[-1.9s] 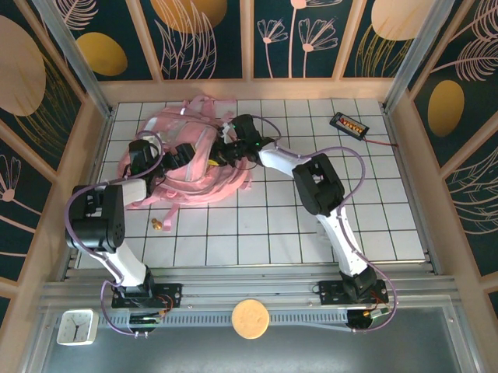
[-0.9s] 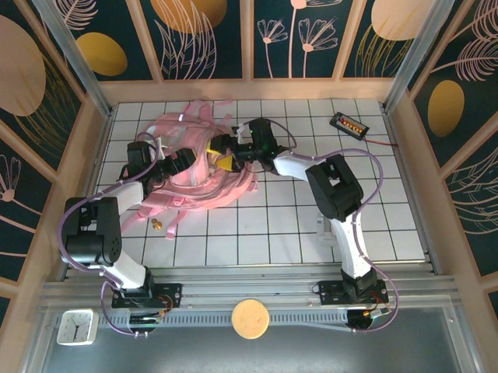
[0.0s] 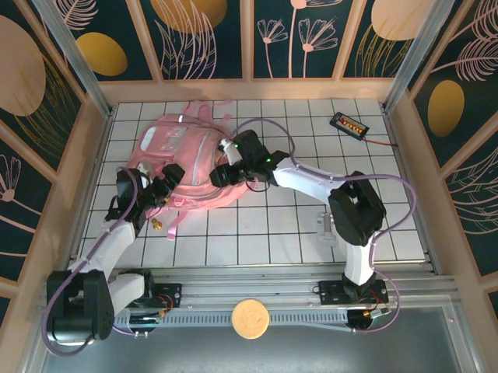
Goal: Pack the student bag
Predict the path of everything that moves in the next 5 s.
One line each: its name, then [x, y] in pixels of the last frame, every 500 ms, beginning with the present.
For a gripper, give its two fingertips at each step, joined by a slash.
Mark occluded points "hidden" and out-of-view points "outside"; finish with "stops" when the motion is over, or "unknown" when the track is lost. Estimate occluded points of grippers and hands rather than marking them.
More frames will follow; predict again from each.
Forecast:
robot's left gripper: [171, 187]/[183, 170] [176, 197]/[182, 176] [178, 198]/[182, 176] [189, 188]/[190, 169] [190, 181]/[190, 181] [183, 177]/[184, 177] [174, 179]/[174, 178] [162, 182]/[162, 182] stops
robot's right gripper: [212, 179]/[223, 176] [211, 187]/[221, 180] [214, 184]/[214, 184] [211, 185]/[211, 185] [209, 187]/[209, 187] [216, 175]/[216, 175] [217, 176]/[217, 176] [234, 163]/[239, 158] [202, 186]/[210, 175] [195, 187]/[203, 176] [204, 179]/[204, 179]

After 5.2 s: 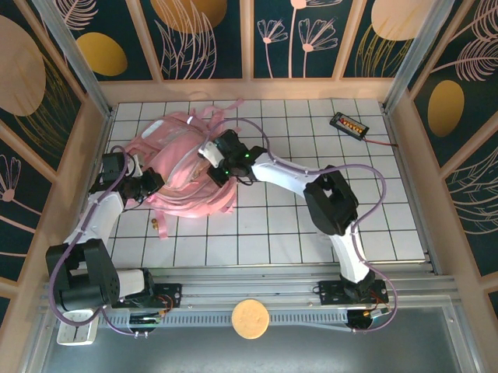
robot's left gripper: [161, 182]/[161, 182] [161, 182]/[161, 182] [161, 182]/[162, 182] [160, 180]/[160, 180] [162, 181]/[162, 181] [162, 180]/[162, 180] [156, 182]/[165, 176] [170, 197]/[177, 177] [184, 189]/[183, 166] [186, 184]/[186, 183] [170, 190]/[170, 190]
robot's right gripper: [211, 174]/[211, 174] [197, 185]/[202, 176] [193, 189]/[199, 180] [193, 182]/[193, 182] [204, 182]/[204, 181] [206, 176]/[206, 176] [210, 168]/[210, 167] [211, 166]/[211, 166] [213, 168]/[213, 168] [214, 169]/[214, 168] [227, 154]/[227, 154]

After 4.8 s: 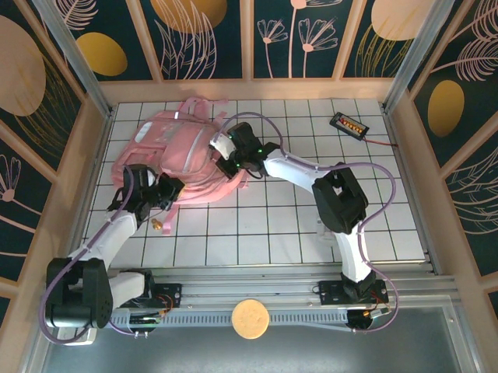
pink backpack: [180, 157] [189, 157] [191, 159] [200, 166] [201, 165] [201, 164] [198, 163] [196, 164] [193, 164] stops
robot's left gripper: [183, 185]/[183, 185] [168, 203]/[174, 190] [152, 192]/[161, 169] [142, 165]/[153, 144] [171, 204]/[175, 182] [192, 202]/[192, 198] [175, 198]/[175, 197] [172, 197]/[172, 196] [163, 198]/[163, 198] [160, 205]/[162, 183] [171, 206]/[172, 184]
robot's right gripper: [220, 164]/[220, 163] [231, 154]/[231, 154] [227, 177]/[227, 176] [207, 189]/[207, 189] [199, 183]/[199, 183] [200, 184]/[200, 184] [212, 183]/[212, 183] [232, 172]/[232, 172] [268, 151]/[268, 151] [213, 181]/[221, 177] [203, 181]/[214, 181]

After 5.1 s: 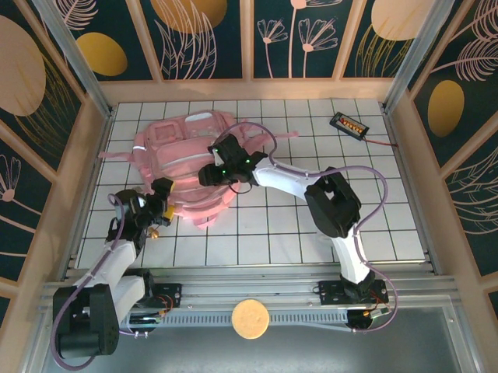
robot's left gripper: [172, 206]/[173, 183] [174, 206]/[173, 184] [176, 206]/[176, 184] [187, 199]/[187, 199] [169, 199]/[169, 199] [170, 200]/[170, 200] [171, 200]/[171, 200] [168, 201]/[168, 201] [150, 196]/[161, 177] [116, 196]/[135, 177] [111, 194]/[134, 179]
robot's right gripper: [202, 180]/[212, 179] [196, 180]/[204, 178] [199, 178]/[200, 178] [199, 180]/[199, 179] [225, 171]/[225, 171] [232, 167]/[232, 167] [232, 153]/[232, 153] [229, 145]/[233, 136] [298, 116]/[318, 110] [332, 161]/[350, 163] [337, 170]/[359, 173]

